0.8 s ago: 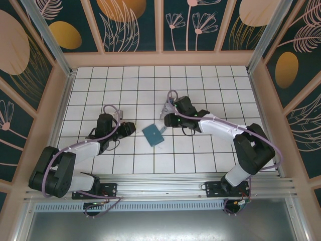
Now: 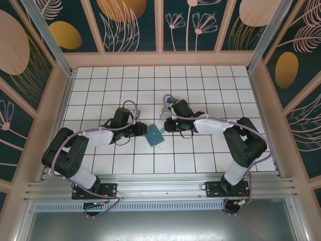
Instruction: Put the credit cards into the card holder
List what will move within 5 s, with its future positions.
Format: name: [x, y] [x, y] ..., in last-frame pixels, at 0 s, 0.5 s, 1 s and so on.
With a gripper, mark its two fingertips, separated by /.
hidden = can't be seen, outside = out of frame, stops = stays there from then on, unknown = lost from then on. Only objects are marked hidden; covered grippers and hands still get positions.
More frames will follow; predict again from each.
robot's left gripper: [145, 129]/[148, 129] [146, 130]/[149, 130] [147, 130]/[150, 130] [147, 130]/[149, 129] [147, 130]/[149, 129] [147, 130]/[149, 130] [147, 130]/[149, 129] [145, 128]/[148, 127] [137, 111]/[144, 110] [91, 103]/[107, 95] [72, 125]/[88, 115]
robot's right gripper: [166, 127]/[168, 127] [162, 127]/[163, 127] [156, 134]/[156, 134] [155, 134]/[155, 134] [154, 134]/[154, 134] [154, 134]/[154, 134] [154, 135]/[154, 135] [153, 134]/[155, 134] [156, 114]/[163, 111] [216, 92]/[232, 97] [231, 113]/[246, 122]

